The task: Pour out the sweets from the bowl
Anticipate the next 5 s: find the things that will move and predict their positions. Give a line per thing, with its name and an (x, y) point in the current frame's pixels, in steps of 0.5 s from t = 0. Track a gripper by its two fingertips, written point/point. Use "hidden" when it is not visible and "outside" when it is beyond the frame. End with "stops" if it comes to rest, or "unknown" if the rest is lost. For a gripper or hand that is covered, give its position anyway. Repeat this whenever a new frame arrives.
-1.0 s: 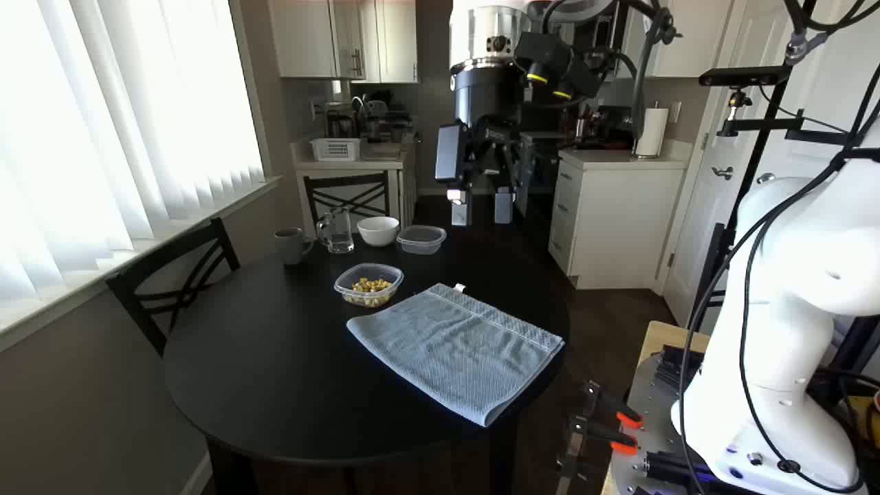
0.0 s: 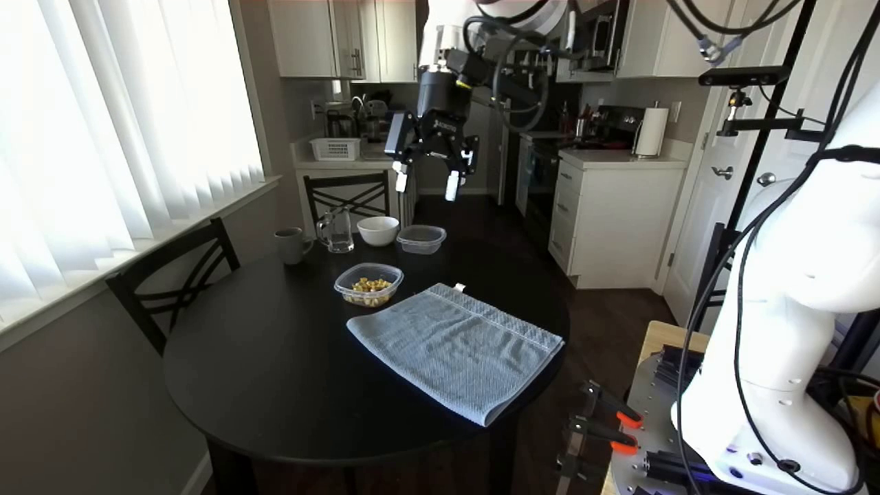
clear plastic bowl: (369, 285) (369, 285) (369, 285) (369, 285) (369, 285) (369, 285) (369, 284) (373, 280) (379, 271) (388, 259) (427, 267)
yellow wrapped sweets: (370, 289) (370, 289) (370, 289) (370, 289) (370, 289) (370, 289) (371, 288) (375, 284) (382, 277) (390, 267) (430, 274)
black two-finger gripper: (400, 191)/(450, 199) (372, 231)/(420, 241) (389, 235)/(430, 246) (381, 239)/(421, 250) (375, 252)/(410, 261) (385, 271)/(414, 276) (391, 282)/(412, 285) (396, 281)/(405, 283) (401, 271)/(406, 272) (407, 256)/(412, 256) (441, 254)/(445, 252)

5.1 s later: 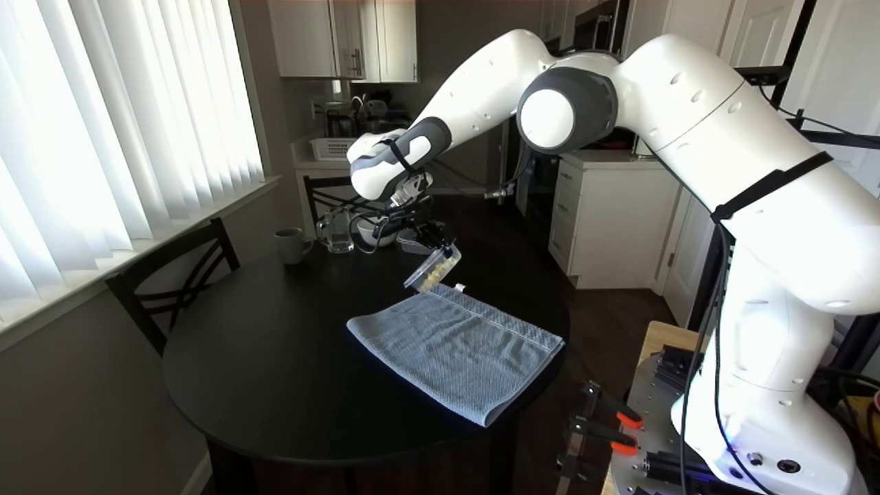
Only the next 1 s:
clear plastic bowl: (433, 268) (461, 273) (481, 261)
yellow wrapped sweets: (436, 275) (458, 284) (465, 296)
black two-finger gripper: (447, 254)/(451, 252) (470, 250)/(474, 248) (483, 234)/(485, 230)

